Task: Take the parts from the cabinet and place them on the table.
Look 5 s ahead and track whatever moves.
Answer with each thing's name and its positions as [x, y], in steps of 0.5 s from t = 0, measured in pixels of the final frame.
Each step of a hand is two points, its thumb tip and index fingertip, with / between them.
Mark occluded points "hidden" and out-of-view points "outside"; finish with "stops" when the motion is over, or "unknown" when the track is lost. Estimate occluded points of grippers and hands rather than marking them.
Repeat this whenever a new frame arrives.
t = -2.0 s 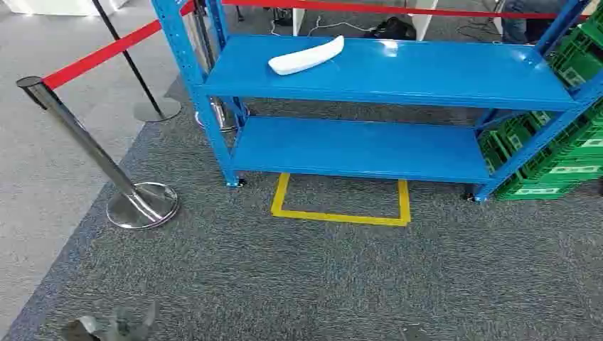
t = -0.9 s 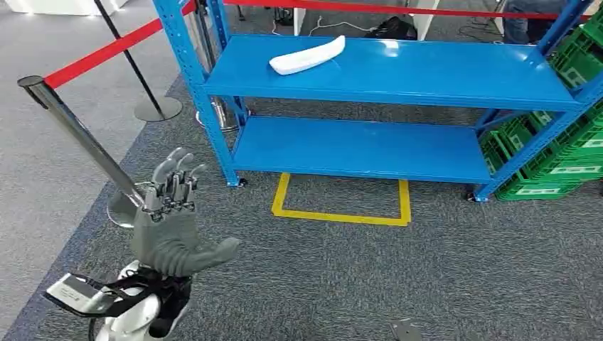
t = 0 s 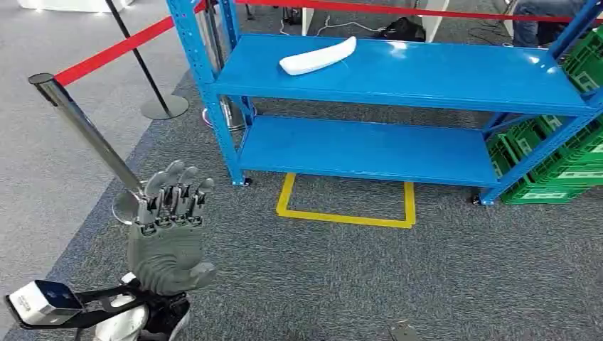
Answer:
white curved plastic shell: [318, 58] [305, 57] [326, 59] [314, 58] [326, 60] [324, 59] [325, 58] [327, 58] [316, 58] [300, 58] [284, 59]
left robot hand: [211, 269]/[161, 172] [165, 281]/[141, 176] [82, 280]/[139, 174] [57, 270]/[131, 174] [87, 257]/[148, 171] [90, 257]/[153, 172] [108, 256]/[179, 177] [143, 251]/[214, 181] [146, 252]/[218, 183] [152, 254]/[227, 185] [150, 252]/[224, 182]

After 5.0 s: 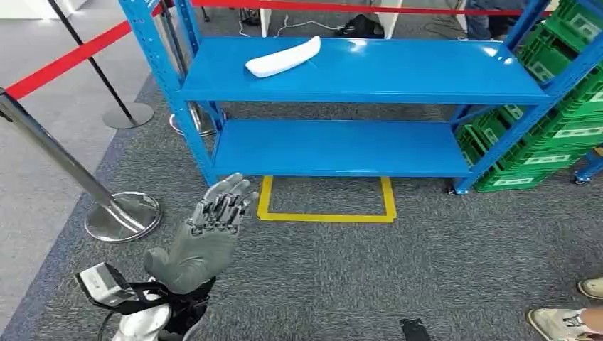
white curved plastic shell: [284, 59] [261, 59] [262, 61] [264, 69] [253, 85] [251, 97] [247, 105] [245, 118] [243, 126] [251, 132] [245, 146]
left robot hand: [150, 252]/[224, 182] [146, 253]/[221, 183] [136, 250]/[210, 180] [137, 250]/[210, 179] [129, 251]/[200, 179] [133, 250]/[204, 179] [132, 252]/[203, 179] [127, 252]/[202, 178] [126, 253]/[200, 179] [121, 254]/[196, 178] [115, 255]/[191, 178]

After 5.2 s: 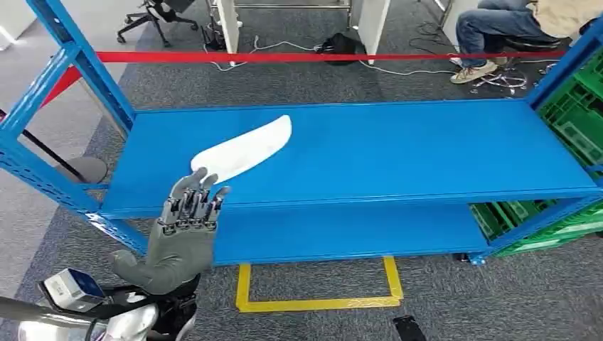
white curved plastic shell: [242, 152] [225, 155] [236, 159] [238, 160] [234, 161] stops
left robot hand: [113, 255]/[189, 178] [110, 256]/[183, 178] [94, 253]/[158, 174] [91, 252]/[151, 173] [91, 252]/[150, 173] [108, 246]/[160, 171] [189, 222]/[208, 159] [250, 205]/[233, 156] [234, 194]/[247, 160] [224, 191]/[243, 159] [215, 187]/[238, 157]

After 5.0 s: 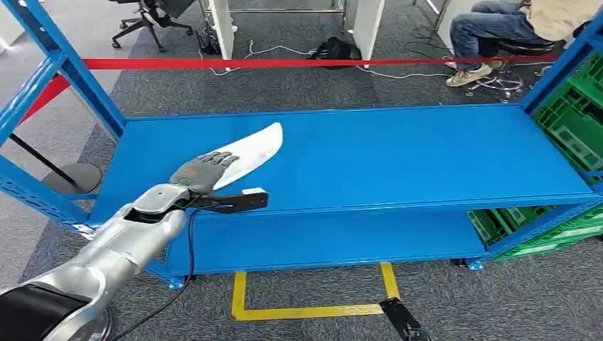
white curved plastic shell: [232, 161] [236, 161] [229, 156] [220, 154] [220, 138] [223, 113] [207, 93] [119, 97] [78, 114] [103, 140] [119, 147]
left robot hand: [215, 187]/[238, 157] [201, 184]/[222, 158] [197, 185]/[213, 165] [195, 186]/[210, 167] [204, 179]/[207, 161] [220, 169]/[203, 151] [220, 164]/[186, 146] [155, 177]/[118, 161] [130, 203]/[93, 185] [155, 231]/[122, 208] [164, 232]/[130, 209]

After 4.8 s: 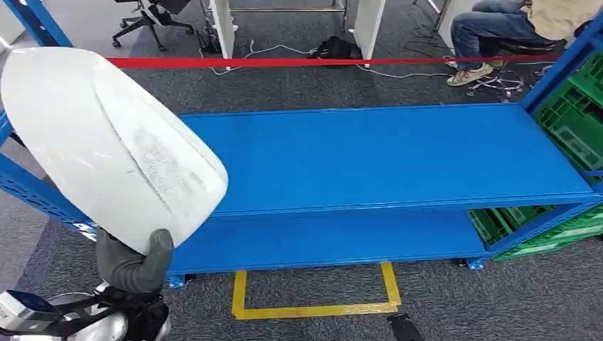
white curved plastic shell: [113, 146] [127, 148] [151, 161] [158, 165] [166, 158] [179, 146] [204, 140] [228, 142] [243, 143] stops
left robot hand: [162, 232]/[127, 209] [168, 232]/[133, 209] [179, 217]/[145, 202] [188, 215]/[153, 202] [197, 220]/[160, 204] [210, 234]/[172, 210] [226, 240]/[186, 213] [240, 240]/[197, 212] [250, 239]/[206, 210] stops

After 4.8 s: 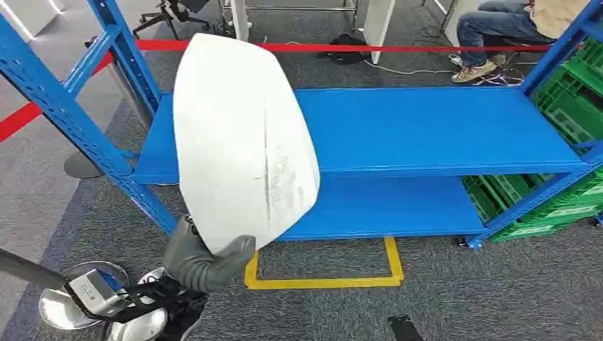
white curved plastic shell: [244, 142] [247, 142] [241, 143] [253, 146] [250, 145] [248, 143] [241, 142] [232, 138] [230, 139] stops
left robot hand: [251, 239]/[207, 210] [253, 239]/[209, 210] [248, 237]/[204, 210] [255, 239]/[212, 211] [253, 238]/[210, 211] [252, 237]/[208, 210] [247, 237]/[204, 210] [242, 241]/[200, 212] [239, 245]/[198, 214] stops

